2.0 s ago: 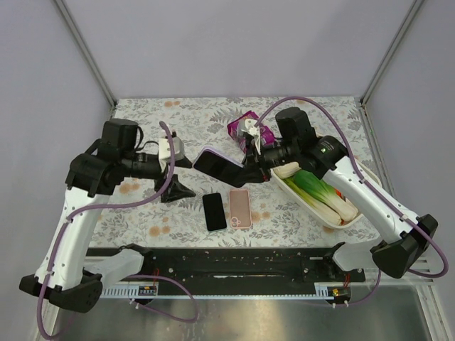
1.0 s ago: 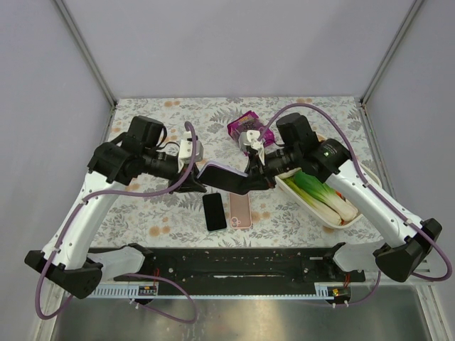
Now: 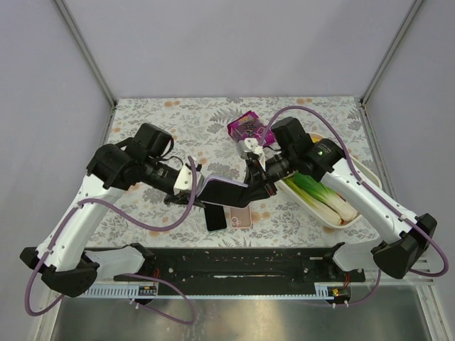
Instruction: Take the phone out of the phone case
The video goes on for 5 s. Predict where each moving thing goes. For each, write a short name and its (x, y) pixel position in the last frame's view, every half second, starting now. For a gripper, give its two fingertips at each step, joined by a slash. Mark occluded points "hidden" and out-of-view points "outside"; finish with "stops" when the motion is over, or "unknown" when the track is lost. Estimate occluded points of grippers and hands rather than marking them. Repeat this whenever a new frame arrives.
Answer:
black smartphone: (225, 192) (226, 196) (226, 201) (229, 202) (228, 199) (224, 195) (224, 189) (222, 187) stops
lavender phone case: (225, 191) (226, 195) (226, 200) (229, 201) (228, 198) (224, 194) (224, 188) (223, 186) stops
left gripper: (205, 206)/(202, 193) (205, 209)/(203, 196) (205, 213)/(204, 202) (210, 211)/(207, 200) (213, 206)/(213, 187) (209, 201)/(214, 169) (207, 182)/(206, 155) (217, 170)/(217, 159) (221, 170)/(221, 162) stops
right gripper: (240, 201)/(244, 193) (240, 204)/(245, 196) (241, 210)/(245, 202) (241, 212)/(246, 204) (239, 210)/(244, 202) (235, 207)/(241, 199) (234, 200)/(239, 193) (233, 197)/(239, 190) stops

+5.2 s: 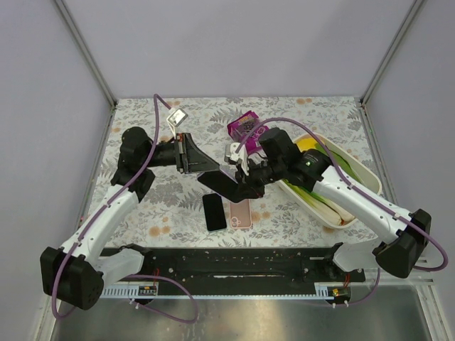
black smartphone: (222, 185) (223, 188) (223, 188) (223, 189) (221, 190) (220, 184) (223, 170) (225, 164) (225, 166) stops
lavender phone case: (223, 184) (224, 185) (224, 185) (223, 187) (222, 186) (221, 181) (224, 168) (226, 162) (225, 165) stops
left gripper: (220, 168)/(220, 166) (218, 168)/(218, 165) (216, 168)/(216, 165) (214, 168)/(214, 164) (205, 175)/(208, 165) (205, 187)/(202, 168) (198, 195)/(196, 172) (197, 187)/(194, 164) (203, 162)/(198, 143) (205, 159)/(202, 141) (209, 166)/(207, 148)
right gripper: (234, 195)/(239, 188) (236, 196)/(240, 189) (235, 196)/(240, 189) (235, 199)/(240, 192) (233, 200)/(239, 192) (232, 196)/(238, 188) (234, 184)/(240, 176) (235, 178)/(241, 171) (234, 180)/(240, 173) stops

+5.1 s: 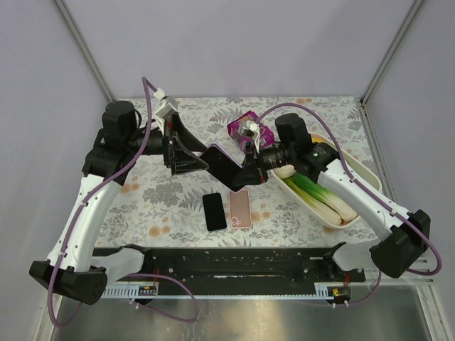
black smartphone: (224, 168) (225, 170) (227, 170) (226, 175) (223, 180) (221, 183) (219, 188) (220, 190) (220, 191) (219, 191) (211, 200)
lavender phone case: (225, 168) (225, 169) (228, 170) (226, 174) (224, 179) (221, 183) (220, 187) (221, 189) (221, 190) (220, 189) (226, 185)
left gripper: (209, 167)/(208, 149) (212, 170)/(210, 151) (217, 170)/(214, 150) (220, 171)/(216, 159) (220, 175)/(217, 167) (219, 182)/(216, 175) (218, 187)/(216, 180) (219, 189)/(216, 182) (219, 190)/(216, 183) (218, 190)/(216, 183) (208, 199)/(206, 192)
right gripper: (232, 183)/(239, 175) (232, 185)/(239, 178) (233, 187)/(240, 180) (234, 189)/(239, 182) (232, 189)/(236, 179) (229, 187)/(232, 173) (225, 181)/(228, 169) (222, 180)/(225, 171) (220, 181)/(223, 173) (218, 180)/(220, 174) (221, 175)/(224, 171)

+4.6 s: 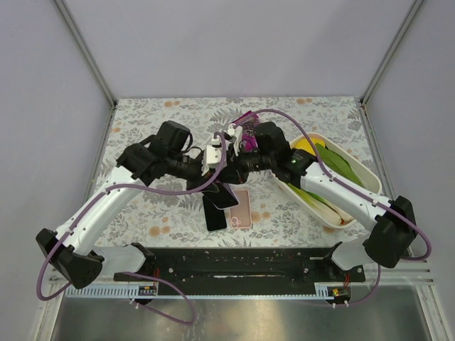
black smartphone: (219, 190) (208, 203) (186, 202) (186, 209) (186, 212) (186, 211) (185, 210) (174, 207) (170, 209) stops
lavender phone case: (220, 189) (227, 184) (244, 185) (262, 201) (266, 207) stops
left gripper: (218, 190)/(216, 183) (204, 202)/(203, 196) (189, 201)/(189, 195) (188, 205)/(189, 199) (188, 205)/(189, 200) (188, 202)/(190, 197) (186, 200)/(189, 195) (186, 197)/(189, 192) (186, 195)/(190, 189) (170, 177)/(181, 170) (154, 168)/(165, 156)
right gripper: (218, 179)/(220, 174) (223, 174)/(225, 170) (241, 175)/(244, 172) (259, 191)/(263, 187) (264, 197)/(266, 193) (262, 197)/(268, 193) (260, 197)/(272, 193) (259, 196)/(274, 192) (259, 195)/(275, 190) (272, 187)/(286, 181) (280, 178)/(294, 173)

